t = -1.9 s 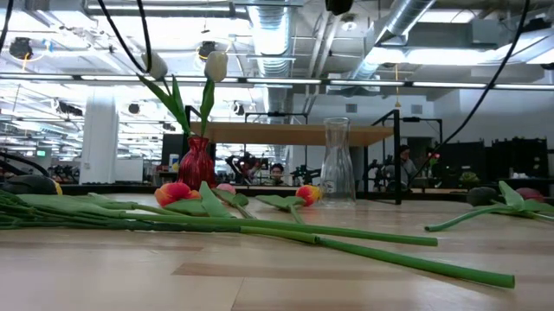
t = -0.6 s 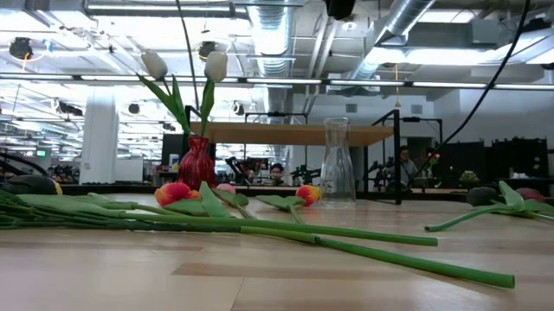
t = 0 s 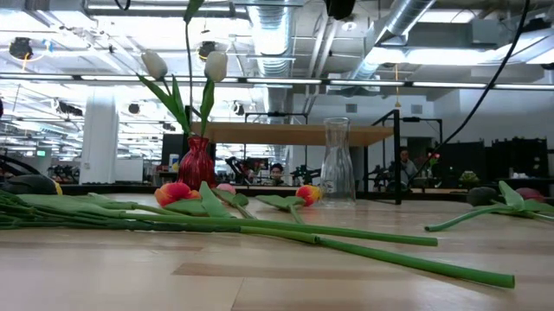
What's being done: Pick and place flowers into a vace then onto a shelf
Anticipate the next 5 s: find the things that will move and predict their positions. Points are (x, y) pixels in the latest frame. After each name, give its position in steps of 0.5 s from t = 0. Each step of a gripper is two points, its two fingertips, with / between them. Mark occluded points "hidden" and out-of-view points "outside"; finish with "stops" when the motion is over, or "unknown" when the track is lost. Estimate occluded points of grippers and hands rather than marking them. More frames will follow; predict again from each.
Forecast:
red tulip: (189, 42) (197, 54) (196, 58) (195, 62) (194, 66) (206, 85) (209, 90) stops
robot's left gripper: outside (211, 12)/(211, 12) (209, 11)/(210, 9) (208, 13)/(210, 10) (202, 20)/(204, 18) (197, 24)/(203, 20) outside outside outside outside outside
robot's right gripper: outside outside outside outside outside outside outside outside/(286, 23) (314, 81)/(337, 106) (246, 146)/(272, 158) (237, 137)/(259, 148)

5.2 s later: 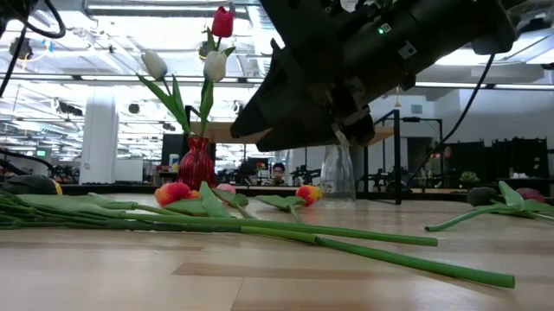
purple flower bunch: (56, 216) (56, 216) (56, 216) (56, 216) (56, 215) (57, 215) (58, 215) (52, 217) (41, 220) stops
robot's right gripper: (234, 132)/(257, 146) (218, 139)/(243, 154) (186, 172)/(213, 180) (155, 168)/(183, 172) (122, 164)/(149, 168) (140, 233)/(163, 226) (96, 196)/(126, 195) (88, 221)/(117, 216) (90, 234)/(119, 227) (90, 254)/(118, 241) (104, 258)/(122, 249)

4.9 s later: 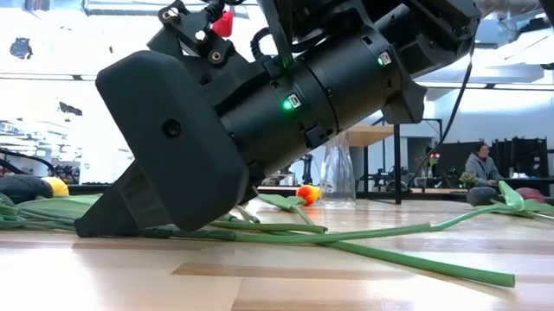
purple flower bunch: (40, 220) (46, 219) (16, 223) (12, 173) (27, 102) (75, 47) (135, 7) (143, 0) hidden hidden hidden
robot's right gripper: (98, 260)/(121, 248) (117, 254)/(120, 253) (72, 227)/(74, 226) (51, 167)/(53, 167) (93, 94)/(94, 94) (152, 32)/(153, 32) outside outside outside outside outside

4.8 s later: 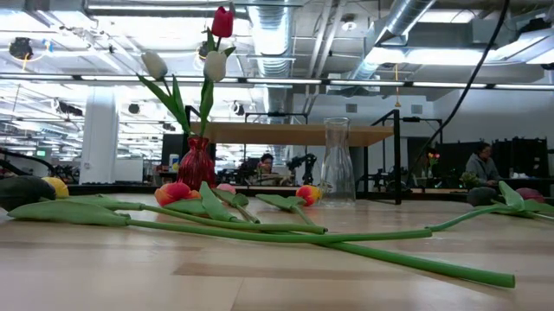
purple flower bunch: hidden hidden (65, 0) hidden hidden hidden hidden hidden hidden (157, 0) hidden

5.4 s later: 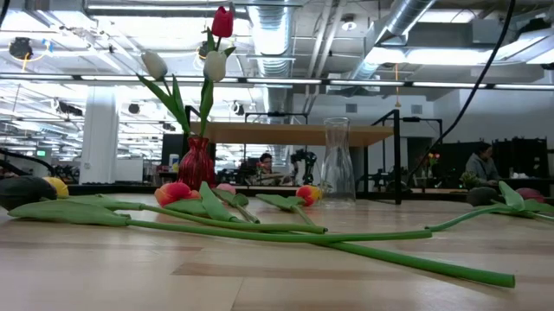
purple flower bunch: hidden hidden hidden hidden (166, 13) (175, 5) (180, 10) (181, 25) (183, 41) (190, 55) (197, 69)
robot's left gripper: outside outside outside outside outside outside (187, 11)/(187, 11) (190, 31)/(190, 31) (190, 40)/(190, 40) (198, 54)/(198, 54) (205, 64)/(205, 64)

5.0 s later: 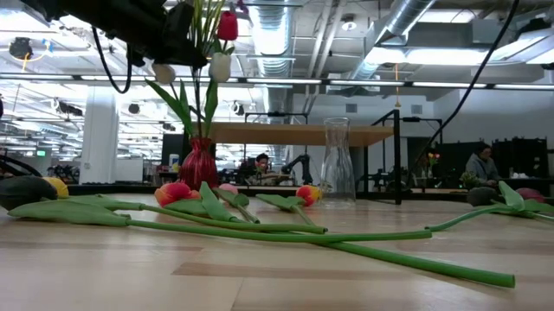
purple flower bunch: (197, 69) (197, 73) (197, 77) (196, 82) stops
robot's left gripper: (205, 64)/(205, 64) (205, 68)/(207, 67) (201, 69)/(209, 65) (189, 71)/(197, 68) (182, 74)/(189, 71) (176, 57)/(181, 51) (160, 33)/(164, 24) outside (192, 16)/(192, 16) outside outside

